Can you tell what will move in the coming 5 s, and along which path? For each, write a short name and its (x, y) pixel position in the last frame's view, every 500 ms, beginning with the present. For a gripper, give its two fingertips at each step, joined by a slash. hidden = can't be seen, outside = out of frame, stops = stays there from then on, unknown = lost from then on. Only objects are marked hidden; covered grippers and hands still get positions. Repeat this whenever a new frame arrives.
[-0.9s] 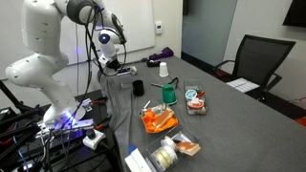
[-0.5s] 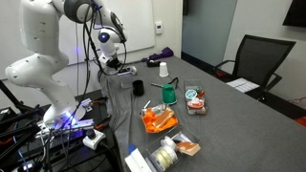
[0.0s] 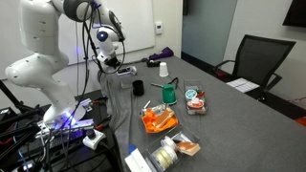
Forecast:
clear plastic lid: (117, 69) (111, 73) (109, 76) (107, 80) (110, 73) (119, 61) (122, 59) (122, 61) (123, 65) (124, 69) (125, 73)
gripper: (115, 69)/(115, 69) (113, 70)/(113, 70) (112, 74)/(112, 74) (109, 77)/(110, 77) (112, 71)/(112, 71) (119, 58)/(119, 58) (120, 59)/(120, 59) (120, 60)/(121, 60) (120, 65)/(121, 65) (121, 68)/(121, 68) (121, 75)/(121, 75)

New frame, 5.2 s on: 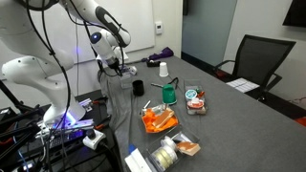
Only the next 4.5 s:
gripper: (121, 75)/(121, 76) (121, 74)/(122, 75) (121, 74)/(122, 75) (121, 76)/(121, 76) (122, 77)/(122, 77) (122, 79)/(122, 79) (121, 80)/(121, 81) (121, 76)/(122, 81) (122, 72)/(123, 80) (126, 68)/(124, 77)

